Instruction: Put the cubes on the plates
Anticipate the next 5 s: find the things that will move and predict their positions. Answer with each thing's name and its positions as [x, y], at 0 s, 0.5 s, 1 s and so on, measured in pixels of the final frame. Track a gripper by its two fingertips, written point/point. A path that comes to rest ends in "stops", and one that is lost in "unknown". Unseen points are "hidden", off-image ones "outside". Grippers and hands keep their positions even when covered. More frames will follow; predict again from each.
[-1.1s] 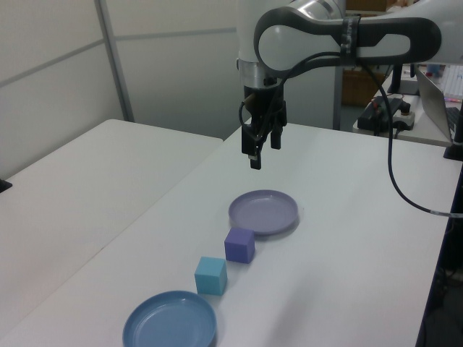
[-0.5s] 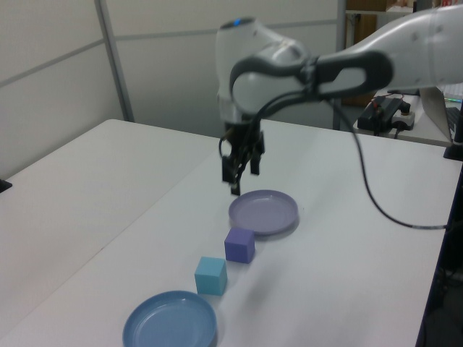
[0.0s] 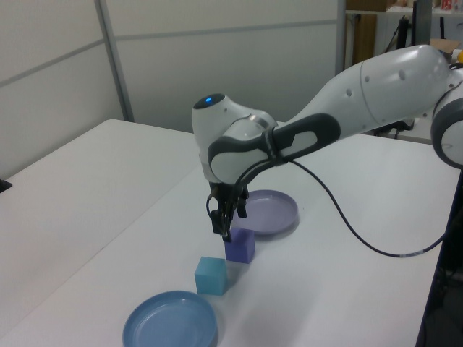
purple cube: [239, 245] [241, 244] [233, 226] [252, 208] [260, 212] [257, 213] stops
light blue cube: [211, 275] [211, 275] [211, 275] [211, 275] [211, 275] [211, 275] [211, 275] [211, 275] [211, 275] [210, 274] [201, 262]
gripper: [243, 218]/[229, 241] [244, 232]/[236, 250] [237, 222]/[227, 236] [260, 194]/[246, 205] [271, 198]/[252, 208] [266, 179]/[238, 191] [225, 214]/[204, 236] [227, 239]/[217, 267] [230, 254]/[222, 282] [225, 260]/[219, 285] [218, 241]/[211, 257]

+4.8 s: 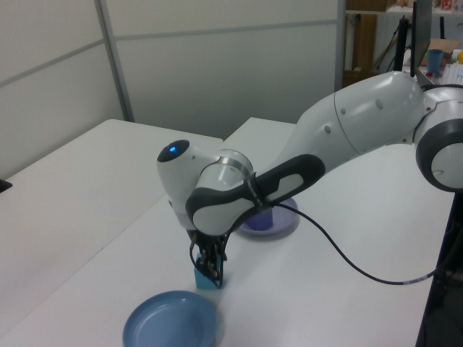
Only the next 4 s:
light blue cube: [209, 271] [191, 251] [176, 295] [171, 319] [172, 323] stops
gripper: [223, 262]/[218, 280] [207, 242]/[202, 258] [188, 297]/[182, 316] [184, 289]/[171, 322] [218, 204]/[199, 228] [267, 156]/[245, 176] [283, 137]/[260, 155] [283, 139]/[261, 157] [280, 143]/[258, 161]

